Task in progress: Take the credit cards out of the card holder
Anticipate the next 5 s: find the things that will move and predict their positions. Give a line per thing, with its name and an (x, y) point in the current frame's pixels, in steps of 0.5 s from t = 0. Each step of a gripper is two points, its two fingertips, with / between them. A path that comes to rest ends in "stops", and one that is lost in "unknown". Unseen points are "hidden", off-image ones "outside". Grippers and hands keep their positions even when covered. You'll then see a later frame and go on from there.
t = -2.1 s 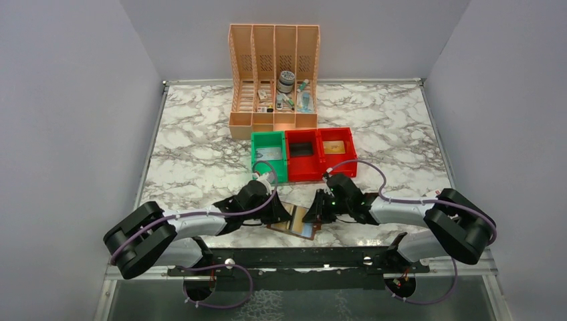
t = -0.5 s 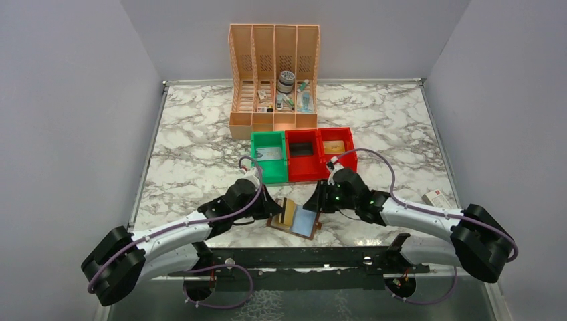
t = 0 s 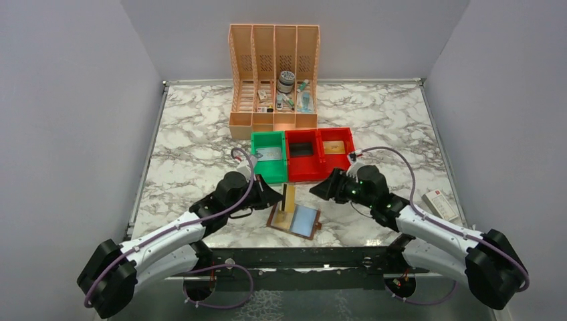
gold card with black stripe: (289, 198) (293, 196) (298, 193) (299, 191) (300, 189) (301, 189) (310, 168) (337, 147) (343, 139) (335, 145) (333, 148)
robot's left gripper: (283, 196)/(283, 196) (285, 194)/(286, 194) (291, 191)/(291, 191) (292, 189)/(292, 189) (293, 188)/(293, 188) (293, 187)/(293, 187) (283, 192)/(293, 189) (255, 172)/(278, 173) (225, 167)/(252, 170) (219, 166)/(247, 168) (218, 164)/(246, 167)
robot's right gripper: (311, 190)/(321, 192) (307, 192)/(313, 192) (303, 194)/(305, 193) (303, 193)/(303, 193) (303, 191)/(303, 191) (303, 190)/(303, 190) (313, 169)/(313, 169) (338, 148)/(339, 149) (344, 140)/(345, 140) (341, 146)/(342, 146) (337, 141)/(338, 140)

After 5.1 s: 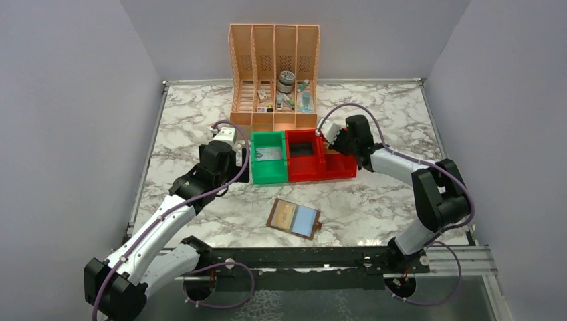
robot's left gripper: (218, 164)/(246, 167) (218, 164)/(245, 167) (218, 164)/(245, 167) (220, 166)/(247, 170) (222, 167)/(248, 171) (223, 168)/(249, 172) (224, 168)/(250, 172) (225, 168)/(251, 172) (231, 170)/(256, 175) (236, 171)/(259, 176) (254, 181)/(271, 185)
robot's right gripper: (337, 142)/(337, 141) (336, 142)/(336, 141) (334, 145)/(336, 140) (331, 146)/(334, 140) (330, 149)/(333, 141) (329, 154)/(334, 143) (329, 141)/(338, 127) (319, 147)/(328, 144) (292, 197)/(299, 196) (290, 213)/(295, 213) (292, 211)/(296, 212)

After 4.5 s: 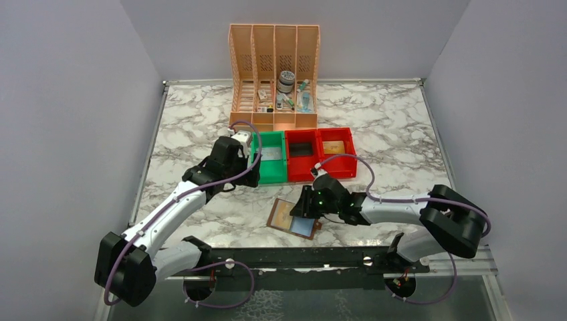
robot's left gripper: (236, 171)/(259, 176) (253, 181)/(270, 184) (270, 205)/(286, 209) (273, 206)/(287, 209) (278, 206)/(288, 208) (280, 213)/(288, 214) (280, 208)/(288, 209) (281, 215)/(287, 215) stops
robot's right gripper: (291, 213)/(295, 213) (292, 211)/(296, 212) (292, 205)/(296, 205) (298, 213)/(302, 214) (294, 209)/(297, 210) (294, 207)/(298, 207) (297, 210)/(300, 211) (296, 211)/(299, 211) (297, 212)/(298, 212) (299, 211)/(300, 211) (303, 212)/(304, 212)

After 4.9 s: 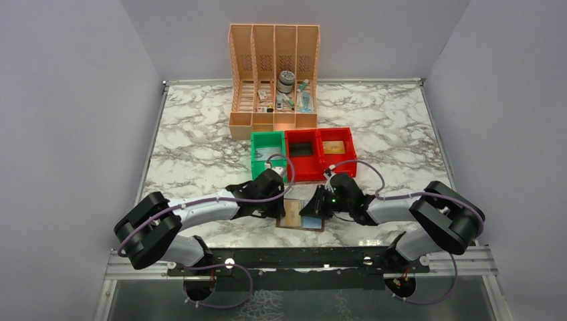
gold credit card: (292, 213) (292, 213) (292, 212) (293, 212) (296, 213) (297, 213) (301, 212) stops
robot's left gripper: (282, 213)/(284, 214) (281, 212)/(284, 213) (281, 212)/(284, 212) (280, 213)/(283, 213) (281, 209)/(286, 210) (290, 212)/(293, 213) (291, 212)/(292, 212) (291, 212)/(292, 212) (291, 212)/(292, 212) (292, 204)/(298, 206) (298, 210)/(301, 211)
robot's right gripper: (301, 212)/(302, 213) (303, 214)/(304, 214) (299, 213)/(300, 214) (302, 213)/(303, 213) (304, 213)/(304, 213) (304, 213)/(305, 214) (310, 212)/(310, 212) stops

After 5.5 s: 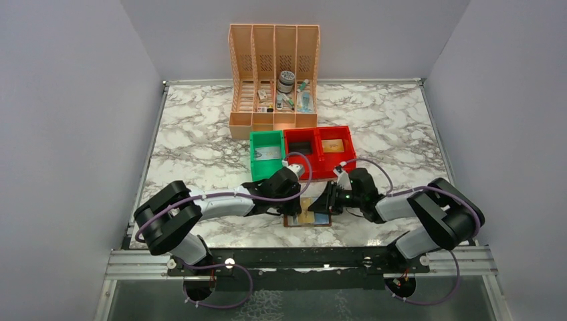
gold credit card: (306, 211) (308, 209) (309, 208) (312, 205) (325, 184) (333, 176) (345, 151) (343, 142) (340, 135) (336, 140) (331, 145)
robot's left gripper: (298, 211)/(300, 211) (297, 211)/(299, 211) (297, 211)/(299, 211) (295, 211)/(298, 211) (285, 202)/(298, 207) (269, 189)/(293, 200) (235, 170)/(261, 176) (221, 169)/(248, 174) (219, 171)/(247, 174) stops
robot's right gripper: (308, 209)/(311, 210) (311, 205)/(312, 206) (308, 205)/(310, 206) (312, 205)/(312, 205) (325, 183)/(326, 183) (334, 173)/(334, 172) (351, 150)/(351, 150) (351, 135)/(352, 135) (342, 137)/(342, 136) (337, 145)/(337, 144) (333, 138)/(333, 138)

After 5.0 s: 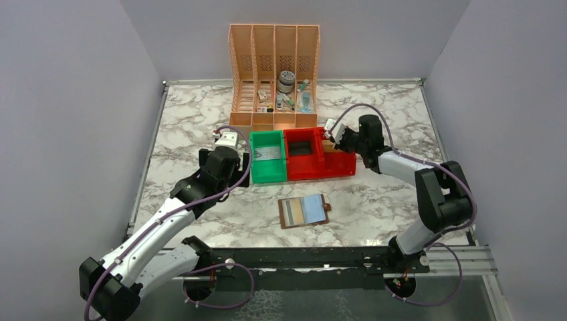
robot's right gripper: (333, 138)/(333, 138) (332, 141)/(332, 140) (331, 142)/(331, 139) (330, 147)/(332, 142) (330, 150)/(333, 141) (332, 136)/(344, 123) (322, 132)/(340, 127) (312, 165)/(325, 161) (299, 201)/(311, 194) (292, 207)/(303, 201) (289, 207)/(301, 201)

